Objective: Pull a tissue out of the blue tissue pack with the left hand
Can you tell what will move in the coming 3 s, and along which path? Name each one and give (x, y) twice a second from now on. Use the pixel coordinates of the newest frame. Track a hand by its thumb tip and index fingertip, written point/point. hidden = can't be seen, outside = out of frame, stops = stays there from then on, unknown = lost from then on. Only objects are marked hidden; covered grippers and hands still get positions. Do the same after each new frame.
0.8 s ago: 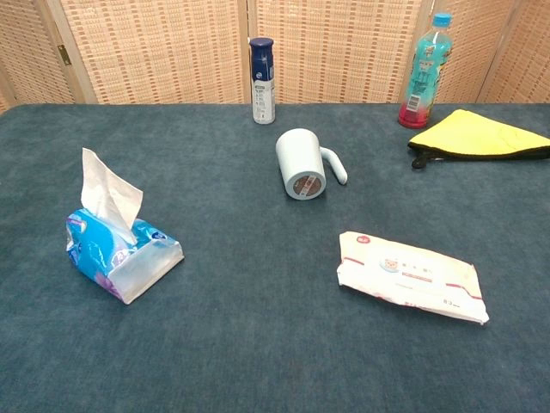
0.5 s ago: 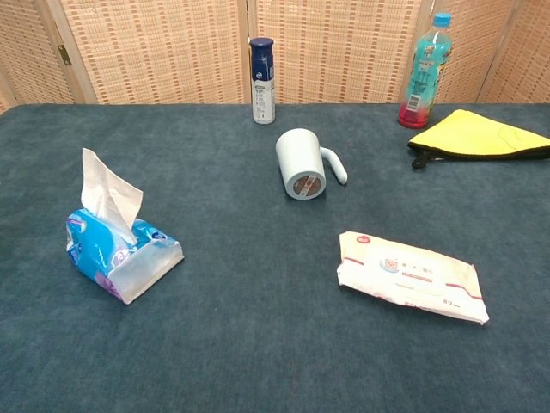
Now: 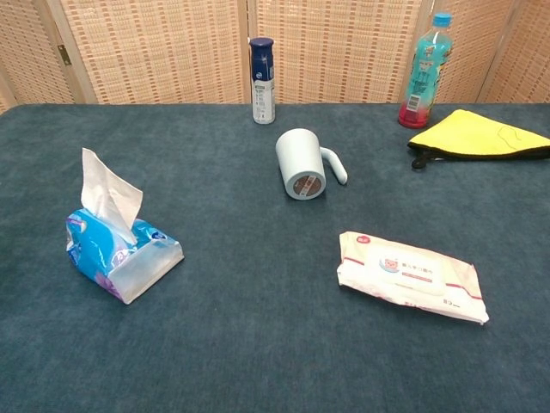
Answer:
white tissue: (109, 196) (109, 196) (109, 196) (109, 197) (109, 199) (101, 176) (57, 102)
left robot hand: outside (1, 215)/(60, 109) (43, 222)/(106, 130) (80, 221)/(135, 152) (89, 196)/(108, 174) (82, 147)/(101, 134) outside

